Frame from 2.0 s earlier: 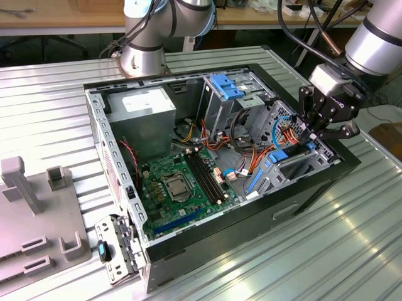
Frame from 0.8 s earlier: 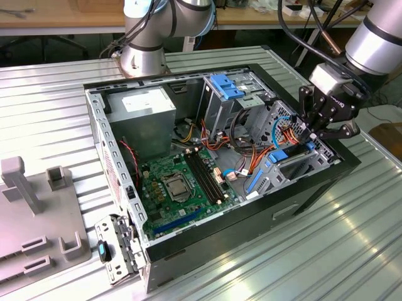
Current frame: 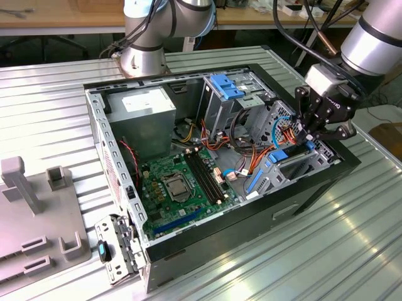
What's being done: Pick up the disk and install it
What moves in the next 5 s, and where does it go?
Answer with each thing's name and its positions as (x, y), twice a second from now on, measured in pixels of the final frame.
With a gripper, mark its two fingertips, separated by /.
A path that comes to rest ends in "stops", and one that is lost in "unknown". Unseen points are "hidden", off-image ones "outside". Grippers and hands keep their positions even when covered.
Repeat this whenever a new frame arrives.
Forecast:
gripper: (303, 139)/(303, 139) (305, 135)/(306, 135) (311, 127)/(311, 128) (314, 122)/(314, 122) (306, 114)/(307, 114) (299, 107)/(299, 107) (297, 106)/(300, 108) (297, 108)/(303, 113) stops

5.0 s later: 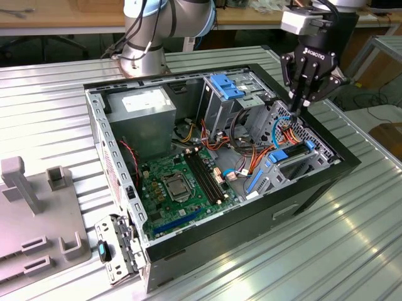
gripper: (296, 109)/(302, 113) (294, 109)/(300, 113) (296, 113)/(302, 117) (298, 116)/(304, 120) (298, 120)/(305, 123) (300, 124)/(303, 125) (299, 127)/(301, 128) (298, 132)/(300, 133) (294, 132)/(296, 133) (296, 136)/(299, 138) (292, 134)/(294, 135)

